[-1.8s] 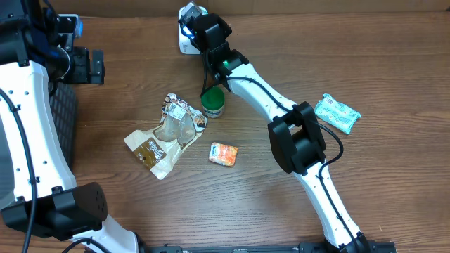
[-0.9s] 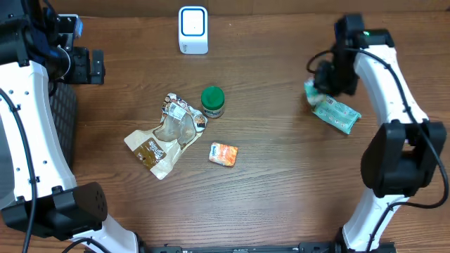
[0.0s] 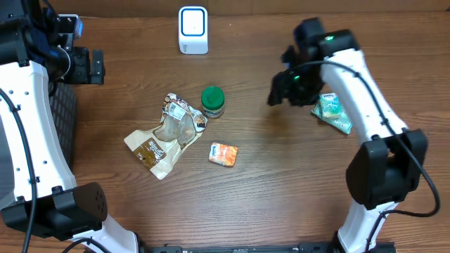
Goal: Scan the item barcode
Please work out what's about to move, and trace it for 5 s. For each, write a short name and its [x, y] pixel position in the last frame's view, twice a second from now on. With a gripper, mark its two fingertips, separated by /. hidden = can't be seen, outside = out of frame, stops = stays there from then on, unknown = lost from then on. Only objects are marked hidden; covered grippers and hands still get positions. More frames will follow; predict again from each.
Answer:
small orange tissue pack: [223, 154] [223, 154] [223, 154] [222, 153] [214, 150] [216, 109] [217, 94] [217, 94] [211, 103] [228, 78] [233, 17]
robot's right gripper: [271, 104]/[290, 104] [236, 131]/[250, 126] [229, 153]/[239, 148] [231, 153]/[236, 150] [223, 151]/[223, 151] [223, 111]/[223, 111] [228, 105]/[228, 105] [228, 105]/[228, 105] [222, 114]/[222, 114] [242, 82]/[242, 82] [245, 21]/[245, 21]

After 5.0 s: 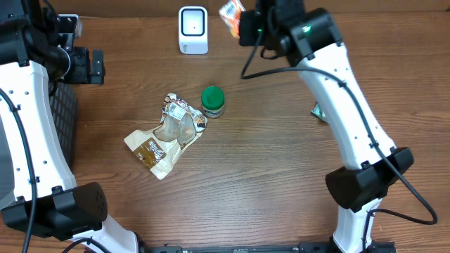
small orange tissue pack: [233, 17] hidden hidden hidden hidden [282, 17] [300, 39] [329, 76] [352, 106] hidden hidden
robot's right gripper: [247, 25]/[247, 25] outside [200, 16]/[200, 16] [200, 19]/[200, 19] [202, 20]/[202, 20] [253, 16]/[253, 16] [337, 66]/[337, 66] [357, 105]/[358, 106] [361, 110]/[362, 110] [350, 115]/[361, 121] [320, 60]/[339, 62]

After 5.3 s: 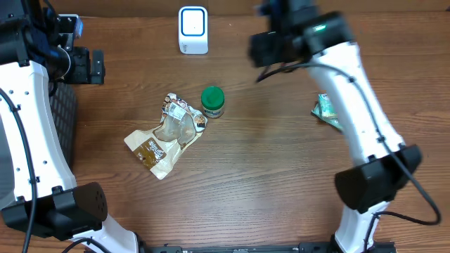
jar with green lid: [212, 101] [212, 101] [212, 101] [212, 101] [217, 102] [216, 104] [205, 101] [197, 97] stops
robot's right gripper: [243, 58]/[267, 50] [200, 95]/[225, 81] [198, 100]/[224, 85] [207, 105]/[222, 96] [214, 105]/[228, 93] [219, 109]/[226, 88] [231, 113]/[239, 91] [207, 80]/[230, 65] [179, 94]/[198, 73] [187, 100]/[201, 83] [193, 102]/[205, 89]

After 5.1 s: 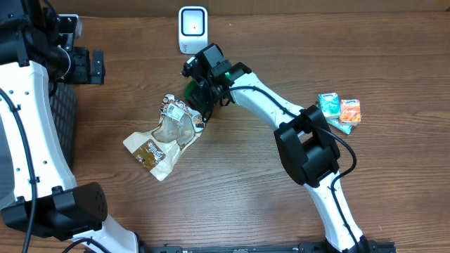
jar with green lid: [201, 97] [194, 89] [230, 110] [238, 117] [238, 117] [238, 117] [238, 117] [238, 117] [236, 114] [222, 91] [209, 68]
robot's right gripper: [194, 102]/[206, 89] [187, 96]/[199, 83] [228, 117]/[239, 105] [229, 124]/[241, 105] [220, 100]/[243, 89] [218, 110]/[238, 90] [224, 116]/[235, 93] [223, 124]/[231, 104] [222, 120]/[230, 106] [205, 98]/[213, 83] [198, 66]/[202, 50]

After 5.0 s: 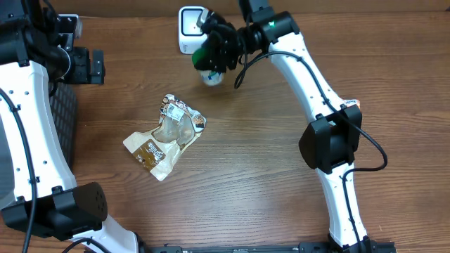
jar with green lid: [208, 67] [205, 80] [204, 89] [205, 91] [205, 91] [205, 91] [205, 91] hidden hidden hidden [214, 74]
robot's right gripper: [198, 65]/[202, 49] [194, 81]/[197, 68] [194, 88]/[197, 68] [208, 80]/[220, 60] [238, 60]/[253, 49] [204, 72]/[230, 57] [195, 87]/[220, 70] [196, 93]/[217, 78] [196, 95]/[216, 82] [200, 95]/[216, 84] [217, 61]/[234, 55]

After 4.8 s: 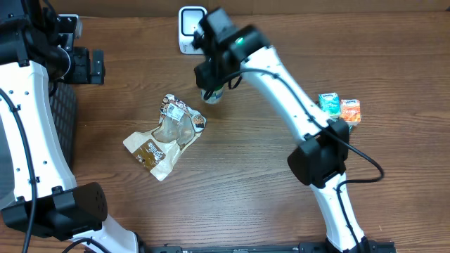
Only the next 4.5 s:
jar with green lid: [211, 87] [217, 63] [217, 51] [208, 42] [197, 20] hidden [191, 13] [194, 12] hidden [259, 33]
robot's right gripper: [203, 83]/[220, 73] [228, 50]/[241, 46] [221, 45]/[226, 41] [198, 46]/[213, 32] [194, 23]/[204, 2] [188, 12]/outside [188, 15]/outside [195, 20]/[197, 2] [195, 20]/[200, 2] [221, 17]/[238, 1]

